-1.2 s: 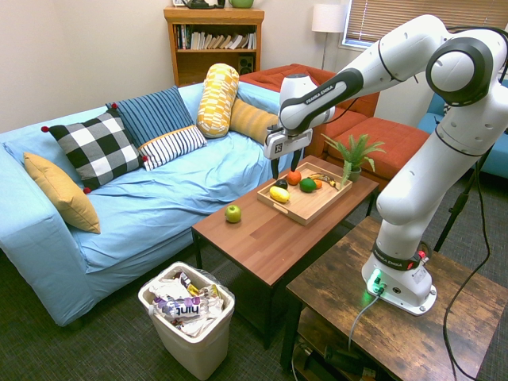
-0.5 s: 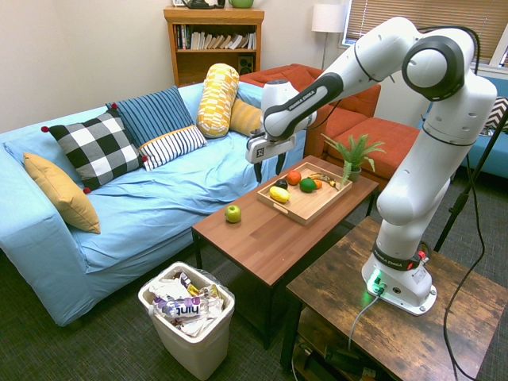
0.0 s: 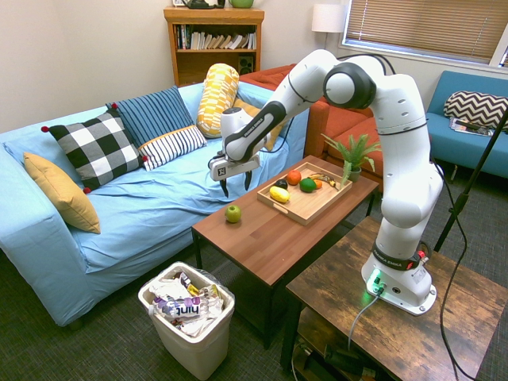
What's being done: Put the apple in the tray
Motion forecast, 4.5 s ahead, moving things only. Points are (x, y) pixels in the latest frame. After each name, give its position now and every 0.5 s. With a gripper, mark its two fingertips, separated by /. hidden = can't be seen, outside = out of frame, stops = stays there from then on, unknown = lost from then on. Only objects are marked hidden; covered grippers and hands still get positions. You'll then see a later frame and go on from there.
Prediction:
green apple: (233, 214) (233, 214) (233, 214) (233, 214) (234, 213) (244, 202) (273, 192) (298, 196) (303, 201) (303, 202)
robot gripper: (227, 197)/(247, 190) (223, 204)/(242, 197) (219, 212)/(238, 205) (223, 216)/(242, 209) (226, 218)/(244, 211) (237, 206)/(252, 200) (265, 195)/(281, 190) (290, 199)/(306, 195) (296, 204)/(312, 201) (295, 206)/(312, 203)

